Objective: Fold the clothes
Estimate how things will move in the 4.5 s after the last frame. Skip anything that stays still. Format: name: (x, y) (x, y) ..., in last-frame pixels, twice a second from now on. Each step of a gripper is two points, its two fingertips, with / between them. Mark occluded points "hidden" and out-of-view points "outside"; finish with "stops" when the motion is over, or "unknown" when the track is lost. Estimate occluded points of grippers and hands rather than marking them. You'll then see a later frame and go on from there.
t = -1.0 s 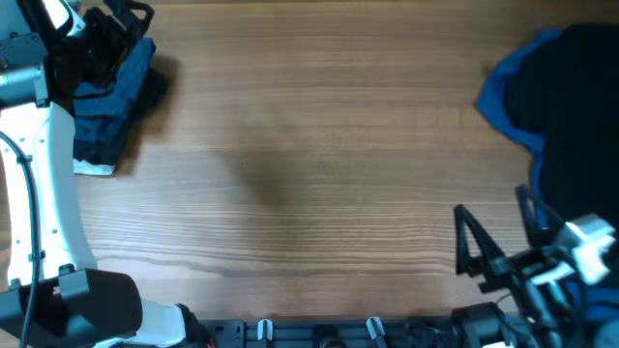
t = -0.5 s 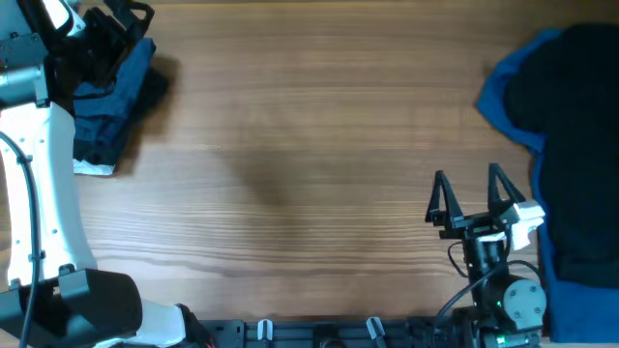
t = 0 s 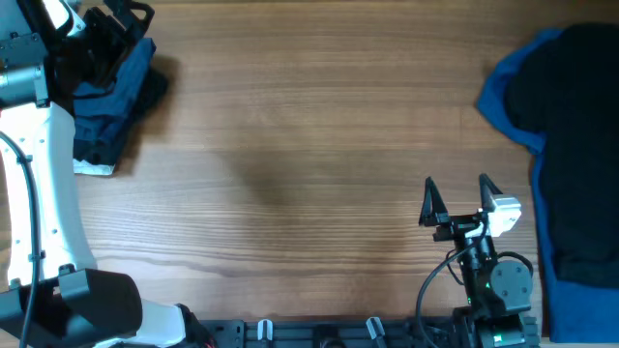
robot's left gripper: (123, 51)/(150, 12) (123, 51)/(150, 12) (130, 35)/(166, 2) (147, 189)/(193, 179) (158, 174)/(197, 165) (155, 183)/(199, 175) (164, 181)/(217, 187) stops

